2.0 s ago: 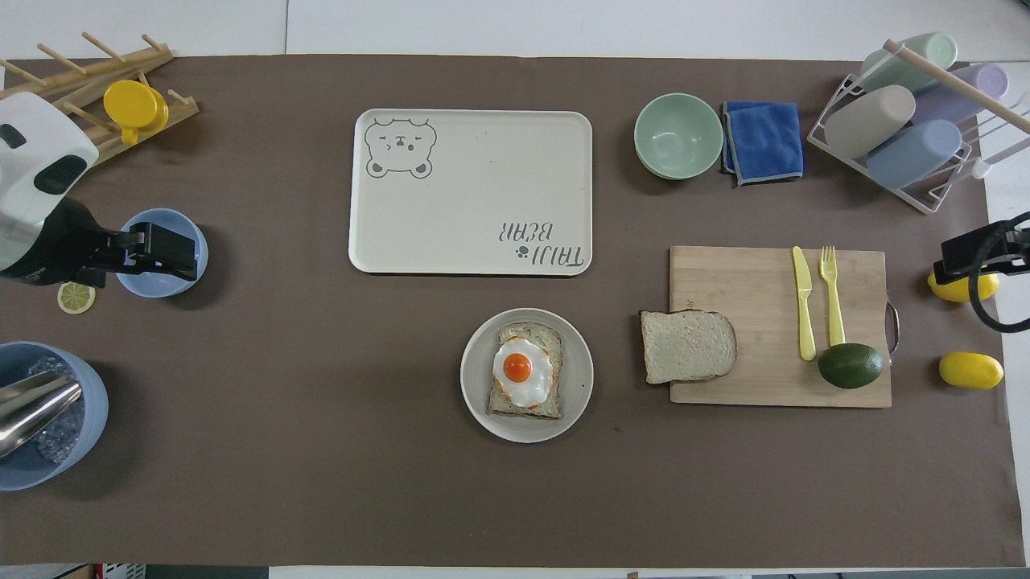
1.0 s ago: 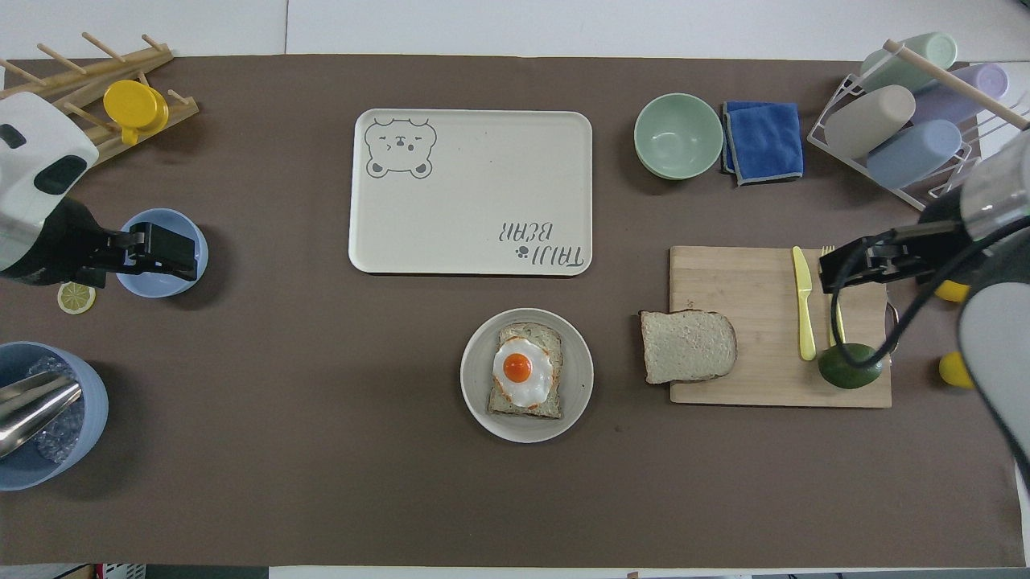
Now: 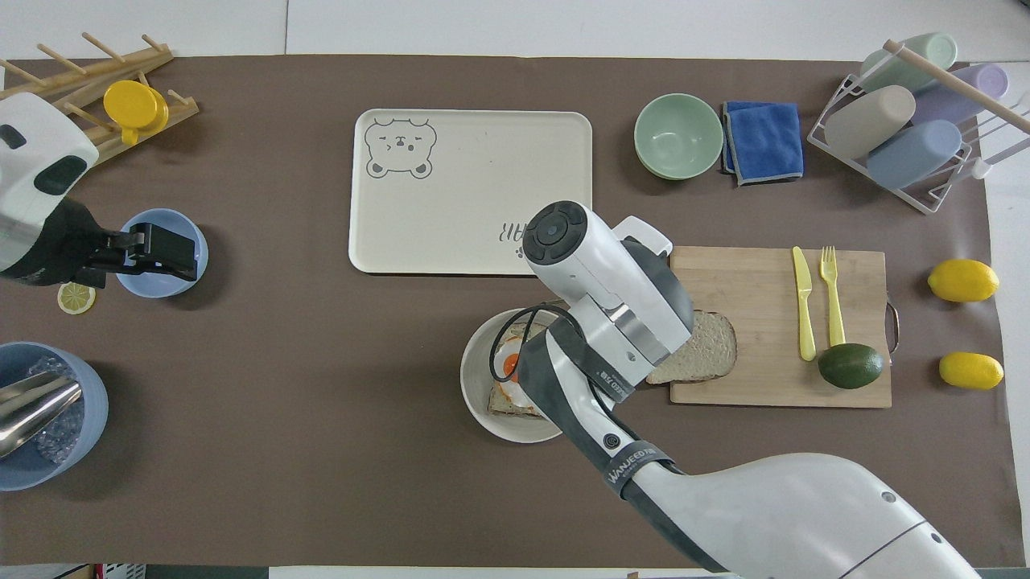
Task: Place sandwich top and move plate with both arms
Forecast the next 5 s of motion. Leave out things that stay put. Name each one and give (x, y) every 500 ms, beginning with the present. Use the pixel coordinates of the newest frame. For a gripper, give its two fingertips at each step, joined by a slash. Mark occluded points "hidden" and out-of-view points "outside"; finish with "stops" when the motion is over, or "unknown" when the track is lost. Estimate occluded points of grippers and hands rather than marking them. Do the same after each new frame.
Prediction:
plain bread slice: (689, 346) (689, 346) (689, 346) (688, 343) (630, 335) (565, 343) (543, 360) (538, 370) stops
robot's left gripper: (187, 268)/(100, 276) (187, 268)/(100, 276) (187, 268)/(100, 276) (187, 268)/(100, 276) (187, 268)/(100, 276) (187, 268)/(100, 276) (187, 268)/(100, 276) (187, 268)/(100, 277) (188, 271)/(101, 280) (243, 295)/(162, 303) (404, 341)/(338, 345)
robot's right gripper: (667, 320)/(612, 326) (673, 335)/(627, 339) (677, 350)/(633, 355) (665, 363)/(654, 365) (621, 351)/(615, 352) (528, 368)/(523, 369) (511, 383)/(506, 383) (504, 394)/(494, 394) (573, 335)/(511, 332) (800, 299)/(712, 292) (979, 302)/(883, 296)

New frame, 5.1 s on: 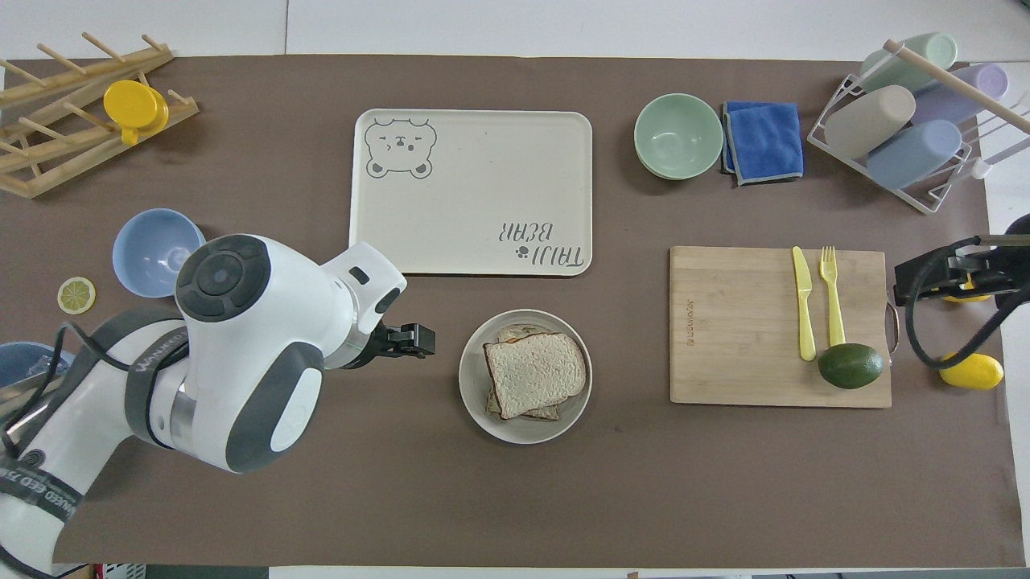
plain bread slice: (534, 373) (534, 373) (534, 373) (534, 373) (534, 373) (533, 367) (522, 331) (503, 263) (487, 190) (484, 174) (483, 178)
round white plate: (526, 375) (526, 375) (526, 375) (526, 375) (526, 375) (522, 371) (510, 339) (494, 274) (480, 204) (476, 187) (475, 191)
bread slice with fried egg: (526, 372) (526, 372) (526, 372) (526, 372) (526, 372) (523, 368) (510, 338) (494, 275) (481, 205) (478, 189) (478, 192)
robot's left gripper: (418, 345)/(354, 349) (474, 368)/(417, 373) (480, 374)/(433, 379) (473, 376)/(443, 380) (469, 376)/(457, 378) (467, 376)/(463, 377) (451, 347)/(448, 348) (423, 282)/(420, 283) (418, 212)/(416, 213) (417, 201)/(415, 202) (417, 203)/(415, 204)
robot's right gripper: (991, 300)/(897, 296) (1016, 285)/(923, 287) (1017, 287)/(923, 288) outside/(951, 284) outside/(943, 277) stops

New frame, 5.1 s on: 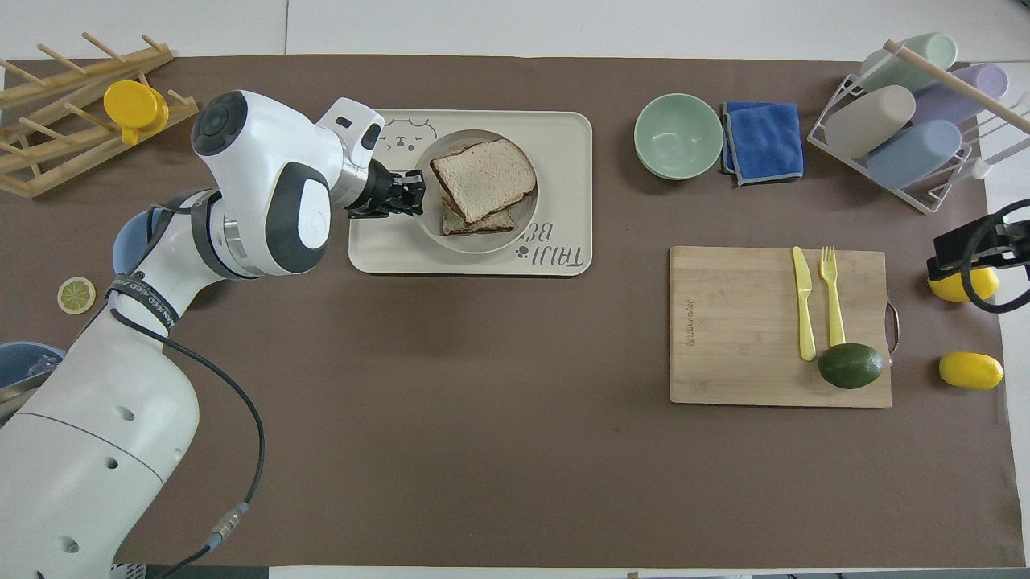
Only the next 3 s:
robot's left gripper: (417, 204)/(414, 205) (421, 201)/(407, 207) (380, 170)/(328, 189) (291, 180)/(222, 192) (209, 247)/(122, 258) (171, 306)/(76, 319) (166, 294)/(71, 304)

